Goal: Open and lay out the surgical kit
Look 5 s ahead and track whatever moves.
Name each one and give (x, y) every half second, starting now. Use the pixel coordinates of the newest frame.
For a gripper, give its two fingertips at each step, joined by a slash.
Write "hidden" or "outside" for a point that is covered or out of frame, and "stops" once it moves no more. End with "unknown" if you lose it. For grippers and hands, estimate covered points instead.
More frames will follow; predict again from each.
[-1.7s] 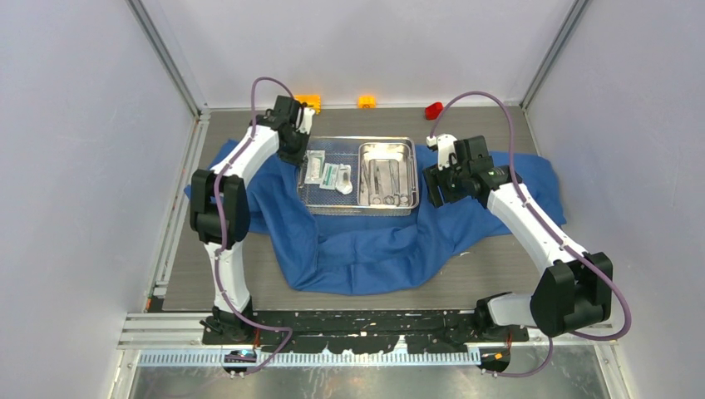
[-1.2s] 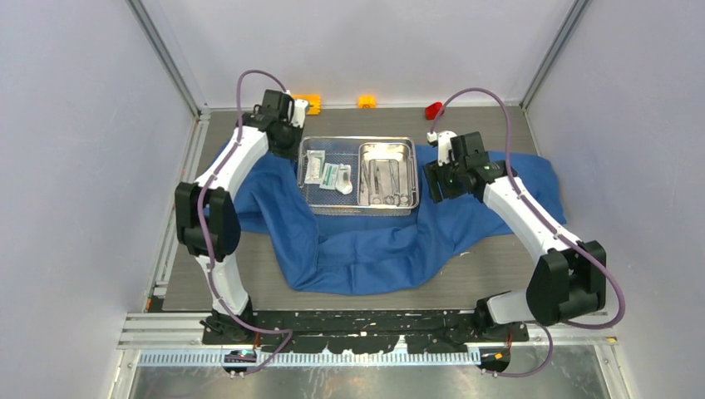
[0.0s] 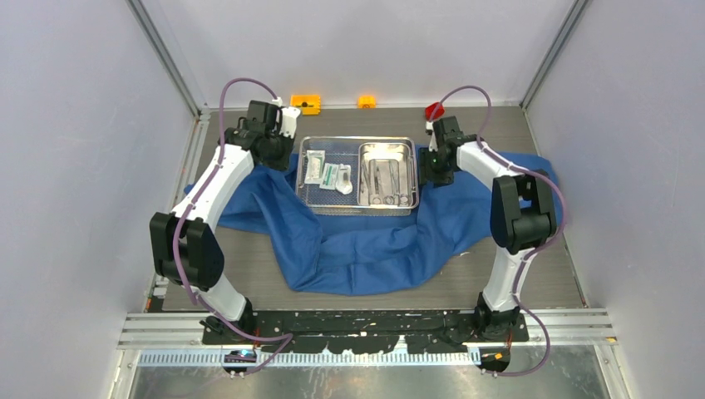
blue surgical drape: (372, 209) (372, 209) (372, 209) (370, 212) (359, 223) (355, 229) stops
robot's left gripper: (287, 166)/(288, 166) (281, 169)/(282, 170) (251, 193)/(252, 193) (209, 234)/(210, 235) (173, 269)/(174, 270) (147, 265)/(164, 280) (183, 201)/(216, 228) (240, 147)/(267, 161) (226, 153)/(252, 158) (220, 151)/(245, 157) (199, 150)/(222, 156)
robot's right gripper: (420, 186)/(434, 186) (432, 187)/(432, 187) (471, 190)/(471, 190) (514, 219)/(514, 219) (542, 252)/(542, 252) (539, 253)/(560, 251) (504, 214)/(535, 208) (466, 166)/(489, 164) (464, 158)/(485, 157) stops

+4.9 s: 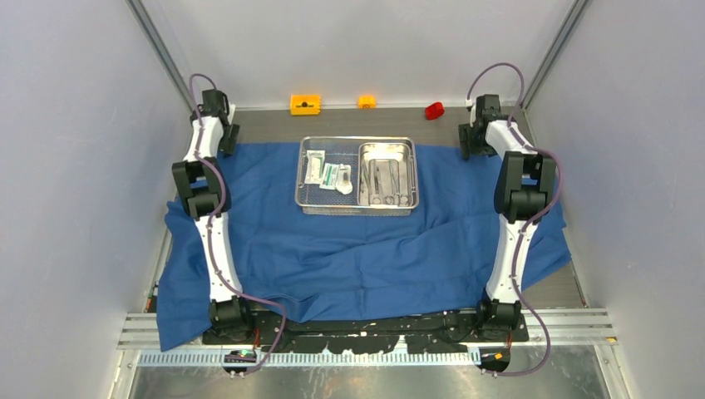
robot's left gripper: (200, 150)/(223, 156) (190, 151)/(215, 156) (192, 146)/(221, 147) (225, 131)/(252, 127) (294, 156)/(311, 153) (300, 166)/(309, 164) (303, 164)/(309, 162) (298, 163)/(313, 160) (264, 144)/(289, 140) (258, 163)/(281, 164) (254, 164)/(276, 168)
robot's right gripper: (468, 158)/(488, 155) (468, 152)/(486, 149) (467, 143)/(487, 142) (439, 143)/(460, 143) (402, 168)/(418, 166) (408, 175)/(413, 175) (408, 172)/(413, 172) (407, 168)/(425, 167) (448, 148)/(469, 148) (454, 171)/(476, 169) (445, 178)/(466, 177)

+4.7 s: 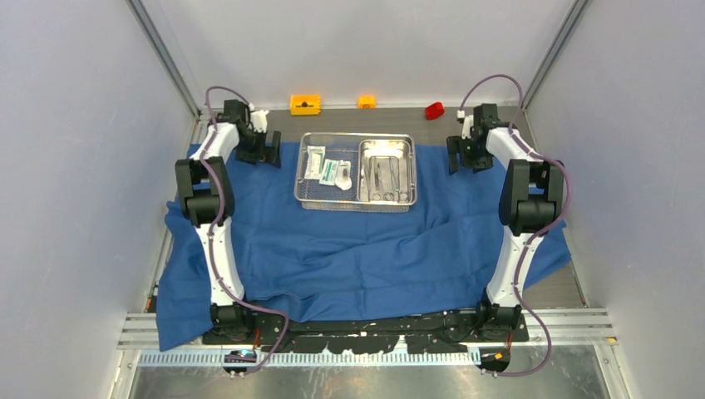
blue surgical drape: (352, 231) (352, 231) (352, 231) (352, 231) (352, 231) (351, 229) (349, 225) (347, 219) (346, 213) (345, 208) (344, 204)
metal tray with surgical instruments and packets: (356, 172) (356, 172) (356, 172) (356, 172) (356, 172) (356, 170) (355, 160) (353, 153) (351, 147) (350, 142) (349, 138)
robot's left gripper: (256, 163)/(280, 165) (254, 165)/(276, 169) (255, 165)/(272, 169) (263, 170)/(263, 171) (266, 174)/(266, 174) (262, 166)/(263, 166) (261, 159)/(261, 159) (257, 154)/(258, 154) (255, 150)/(255, 150) (255, 145)/(256, 145) (256, 138)/(257, 139)
robot's right gripper: (451, 173)/(473, 171) (442, 180)/(462, 178) (421, 183)/(440, 181) (430, 183)/(430, 183) (430, 181)/(430, 181) (430, 176)/(430, 176) (427, 166)/(427, 166) (424, 157)/(424, 157) (420, 149)/(420, 149) (420, 146)/(420, 146) (420, 142)/(420, 142)

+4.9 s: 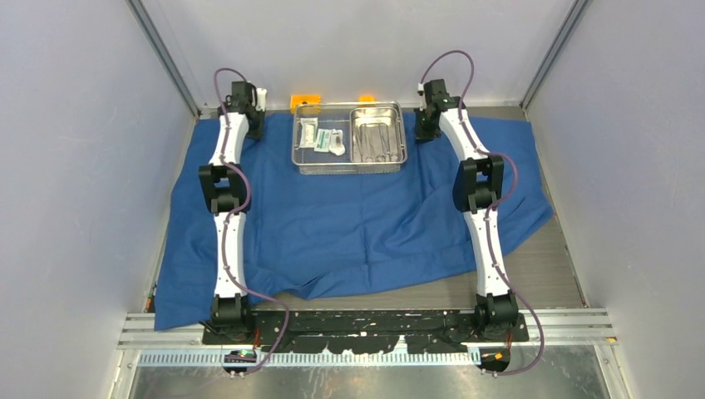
robot's left gripper: (256, 139)/(257, 139) (257, 137)/(257, 137) (257, 137)/(258, 137) (257, 136)/(258, 136) (249, 134)/(258, 136) (226, 120)/(255, 127) (248, 173)/(269, 192) (251, 187)/(271, 207) (239, 160)/(266, 168) (221, 146)/(249, 147) (223, 142)/(248, 138)
robot's right gripper: (420, 142)/(420, 142) (420, 140)/(420, 140) (420, 138)/(420, 138) (420, 138)/(420, 138) (438, 134)/(449, 133) (457, 123)/(479, 121) (450, 179)/(471, 171) (457, 158)/(478, 152) (474, 144)/(494, 141) (485, 135)/(504, 129) (492, 130)/(511, 121)

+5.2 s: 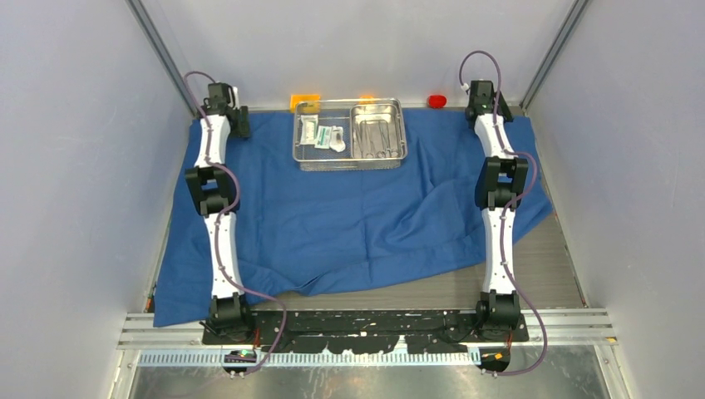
robot's left gripper: (225, 139)/(244, 137) (198, 131)/(217, 135) (207, 121)/(236, 119) (226, 149)/(253, 146) (227, 158)/(254, 157) (225, 160)/(252, 160) (225, 156)/(252, 156) (228, 157)/(254, 157) (228, 158)/(254, 158) (226, 157)/(253, 157) (233, 159)/(258, 165)
robot's right gripper: (493, 130)/(511, 120) (495, 129)/(516, 121) (508, 122)/(532, 124) (486, 154)/(505, 156) (497, 146)/(497, 146) (507, 139)/(507, 139) (502, 141)/(524, 149) (498, 152)/(519, 156) (504, 154)/(504, 154) (518, 152)/(518, 152) (518, 166)/(532, 167)

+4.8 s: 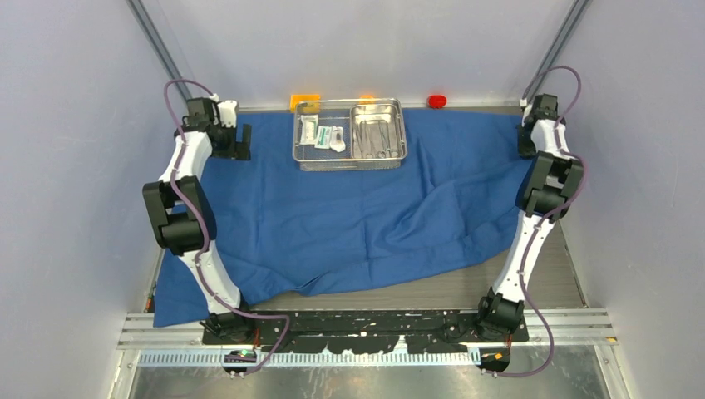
blue surgical drape: (343, 201) (343, 201) (343, 201) (343, 201) (347, 203) (350, 204) (351, 206) stops
robot's left gripper: (223, 155)/(251, 157) (257, 193)/(274, 213) (296, 240)/(295, 272) (292, 264)/(292, 297) (287, 282)/(287, 285) (283, 297)/(283, 298) (278, 301)/(277, 302) (279, 286)/(272, 308) (288, 231)/(291, 267) (277, 192)/(300, 212) (277, 188)/(302, 202)
robot's right gripper: (526, 159)/(528, 159) (508, 159)/(528, 160) (489, 216)/(508, 210) (483, 241)/(499, 233) (503, 247)/(503, 247) (517, 279)/(517, 279) (520, 283)/(521, 282) (522, 260)/(542, 252) (535, 201)/(557, 204) (528, 158)/(546, 163) (515, 141)/(535, 144)

